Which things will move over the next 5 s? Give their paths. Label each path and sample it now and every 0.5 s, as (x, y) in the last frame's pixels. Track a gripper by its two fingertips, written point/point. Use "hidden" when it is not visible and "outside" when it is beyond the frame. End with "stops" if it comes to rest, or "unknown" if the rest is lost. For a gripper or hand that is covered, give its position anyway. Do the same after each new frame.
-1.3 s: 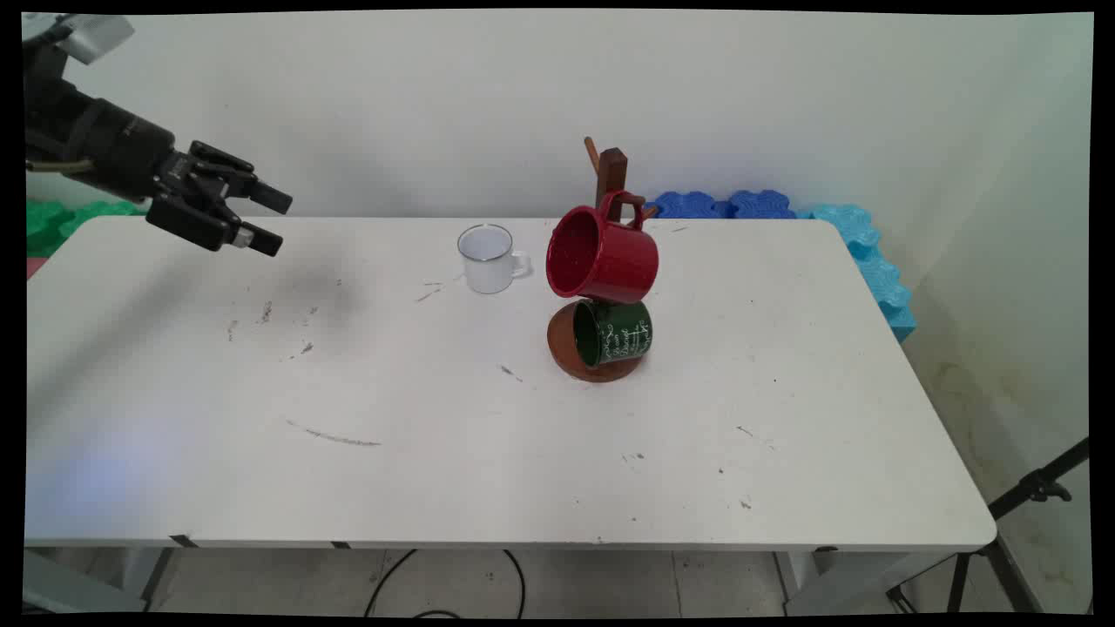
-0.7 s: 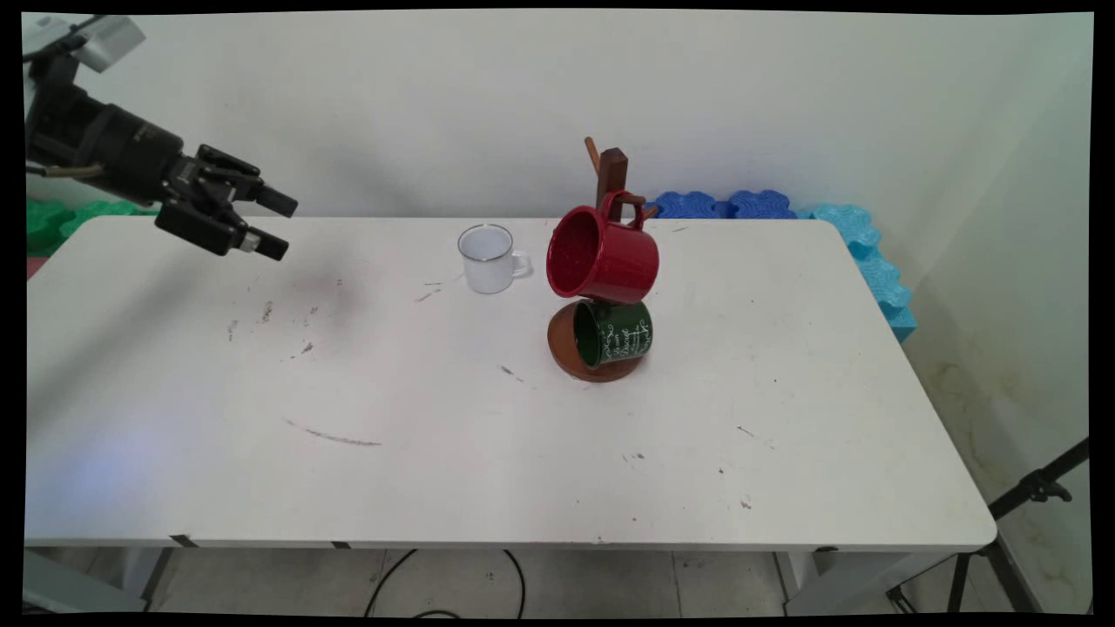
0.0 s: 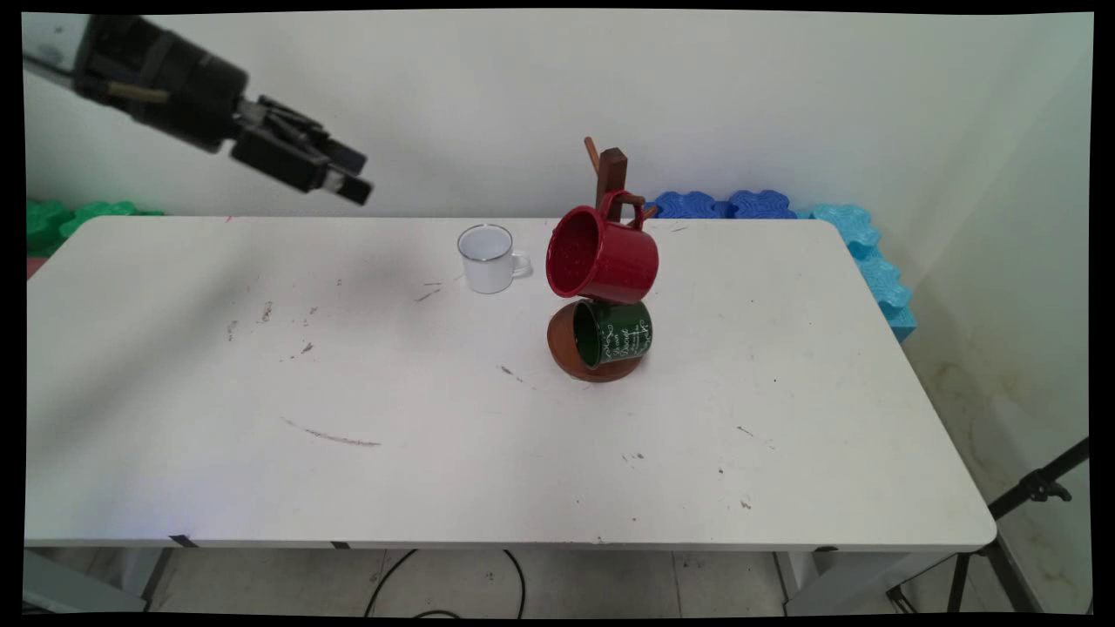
red mug: (603, 253) (603, 253) (603, 253) (603, 253) (603, 253) (616, 253) (631, 253) (636, 246) (565, 258) (482, 270) (406, 279)
black gripper: (368, 195)/(362, 165) (485, 206)/(462, 184) (594, 242)/(564, 226) (624, 270)/(588, 249) (653, 298)/(611, 272) (663, 291)/(636, 275) (674, 286)/(662, 277) (681, 284)/(669, 275) (597, 309)/(591, 299) (502, 326)/(500, 316) (415, 329)/(415, 318)

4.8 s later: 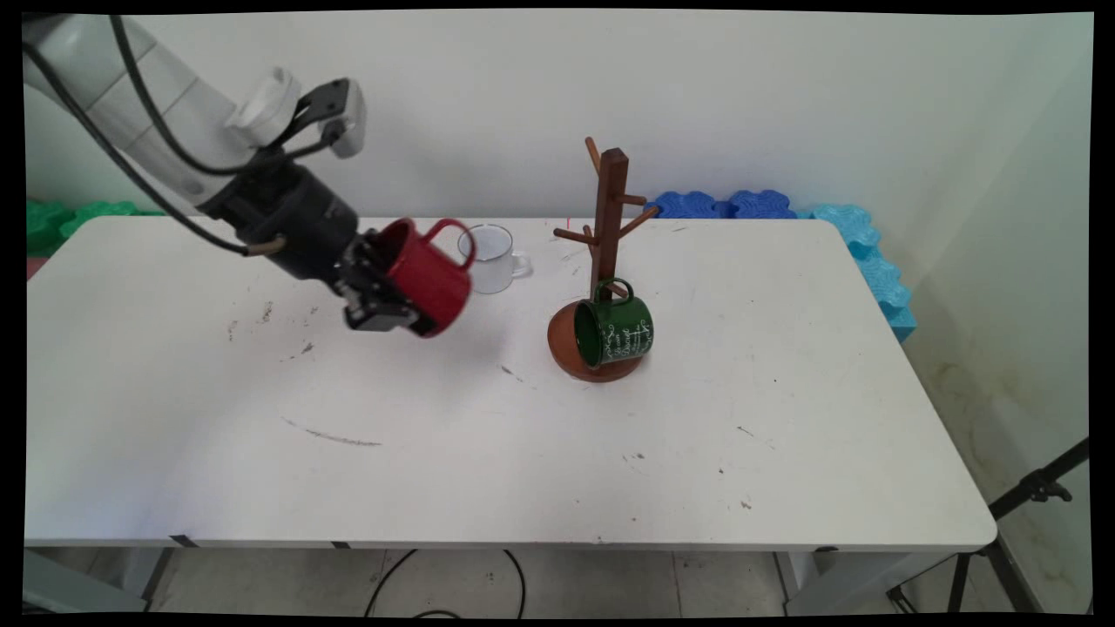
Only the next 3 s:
red mug: (418, 277) (389, 282) (399, 287) (417, 296) (427, 300) (431, 307) (436, 313)
black gripper: (430, 327)/(430, 317) (391, 331)/(391, 320) (394, 333)/(395, 324) (408, 336)/(408, 328) (420, 340)/(420, 329) (425, 353)/(424, 328) (430, 366)/(429, 327)

